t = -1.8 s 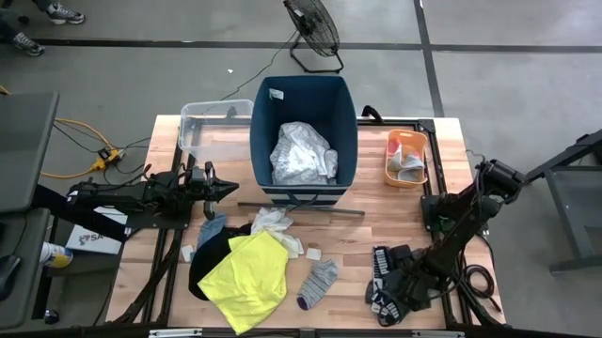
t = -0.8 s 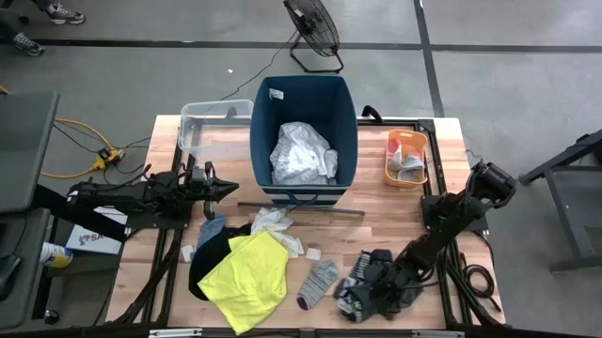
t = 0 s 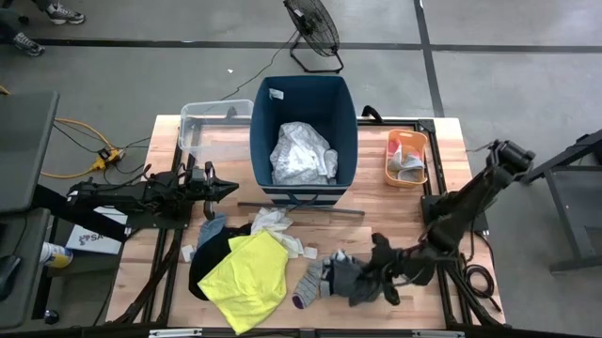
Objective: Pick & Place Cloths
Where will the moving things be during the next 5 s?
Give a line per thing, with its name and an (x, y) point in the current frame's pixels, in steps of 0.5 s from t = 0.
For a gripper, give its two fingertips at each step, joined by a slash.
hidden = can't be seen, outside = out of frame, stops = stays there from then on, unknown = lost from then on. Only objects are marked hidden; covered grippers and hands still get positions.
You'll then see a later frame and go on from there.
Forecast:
dark gray underwear: (353, 278) (350, 235) (348, 199) (340, 174) (341, 156) (338, 151) (333, 147) (331, 150) (335, 155) (338, 155) (298, 134)
robot's left gripper: (239, 187)/(239, 188) (238, 186)/(238, 186) (237, 186)/(237, 187) (232, 163)/(232, 167) (277, 149)/(280, 166) (314, 151)/(316, 172) (329, 145)/(334, 174) (327, 143)/(334, 169) (329, 150)/(332, 161) (329, 154)/(329, 155) (316, 144)/(316, 145)
robot's right gripper: (357, 278)/(357, 278) (362, 235)/(362, 235) (364, 197)/(364, 197) (353, 175)/(353, 175) (355, 150)/(355, 150) (353, 144)/(353, 144) (346, 144)/(347, 144) (336, 152)/(336, 152) (332, 156)/(332, 156) (332, 159)/(332, 158) (336, 165)/(335, 150)

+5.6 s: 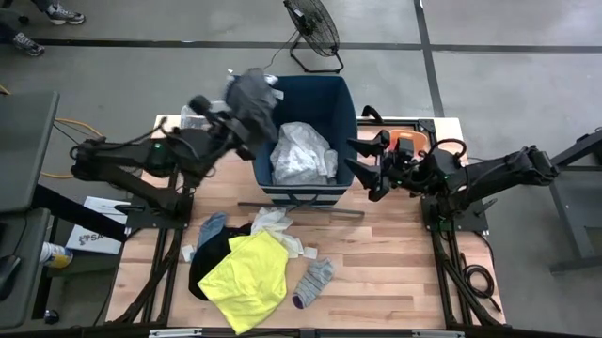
dark gray underwear: (251, 108) (211, 99) (206, 103) (214, 113) (215, 117) (216, 121) (220, 126) (221, 131) stops
robot's left gripper: (243, 101)/(244, 101) (202, 90)/(203, 91) (200, 95)/(201, 95) (216, 100)/(217, 101) (223, 108)/(223, 109) (219, 109)/(219, 110) (218, 124)/(219, 124) (216, 124)/(217, 124) (215, 123)/(219, 123) (213, 119)/(223, 120) (214, 116)/(219, 117)

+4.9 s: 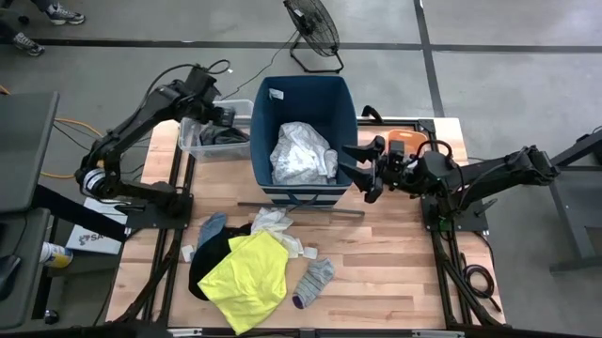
gray striped sock: (313, 283) (313, 283) (313, 283) (313, 283) (313, 283) (313, 283) (313, 283) (313, 283) (311, 283) (311, 279) (319, 254)
robot's left gripper: (214, 115)/(222, 117) (221, 126)/(221, 126) (237, 161)/(237, 161) (239, 180)/(239, 180) (241, 193)/(241, 193) (239, 200)/(239, 200) stops
robot's right gripper: (339, 163)/(342, 148) (343, 163)/(344, 147) (341, 167)/(343, 151) (340, 200)/(338, 180) (344, 247)/(339, 226) (334, 275)/(331, 255) (327, 278)/(325, 260) (325, 277)/(324, 259) (325, 279)/(324, 261) (324, 271)/(324, 269) (327, 261)/(328, 261)

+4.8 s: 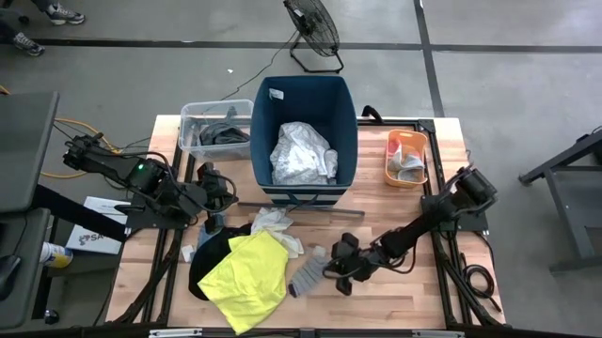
gray striped sock: (309, 274) (329, 231) (351, 197) (373, 171) (395, 150) (404, 157) stops
robot's right gripper: (324, 270)/(325, 269) (334, 239)/(334, 239) (369, 196)/(369, 195) (403, 151)/(403, 151) (400, 149)/(400, 149) (417, 153)/(417, 153) (421, 159)/(422, 158) (414, 167)/(415, 166) (406, 166)/(406, 166) (407, 167)/(407, 166) (395, 162)/(395, 162)

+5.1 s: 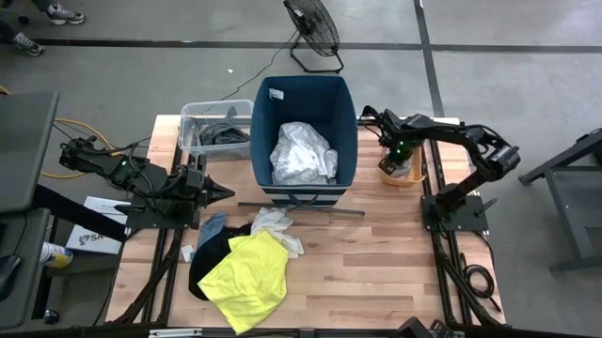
robot's left gripper: (235, 193)/(235, 193) (235, 193)/(235, 193) (235, 193)/(235, 193) (235, 193)/(235, 193) (235, 193)/(235, 193) (235, 193)/(235, 193) (235, 193)/(235, 193) (234, 198)/(234, 198) (239, 213)/(239, 214) (240, 229)/(239, 235) (245, 243)/(241, 251)
robot's right gripper: (395, 162)/(395, 162) (394, 163)/(400, 158) (393, 158)/(404, 152) (392, 161)/(404, 160) (388, 173)/(399, 170) (378, 190)/(385, 184) (360, 204)/(363, 194) (350, 216)/(350, 202) (350, 222)/(349, 204) (364, 218)/(363, 201) (365, 218)/(363, 201)

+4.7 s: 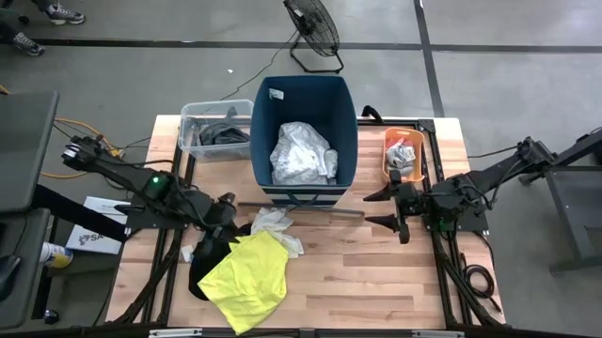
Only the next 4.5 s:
yellow cloth: (246, 280) (246, 280) (246, 280) (246, 280) (247, 279) (251, 280) (254, 276) (249, 259) (250, 227) (240, 190)
robot's left gripper: (242, 237)/(240, 242) (246, 250)/(237, 262) (245, 260)/(231, 276) (250, 259)/(235, 272) (248, 260)/(240, 267) (245, 264)/(245, 264) (251, 262)/(251, 262) (249, 248)/(249, 248) (230, 208)/(230, 209) (196, 156)/(196, 157)

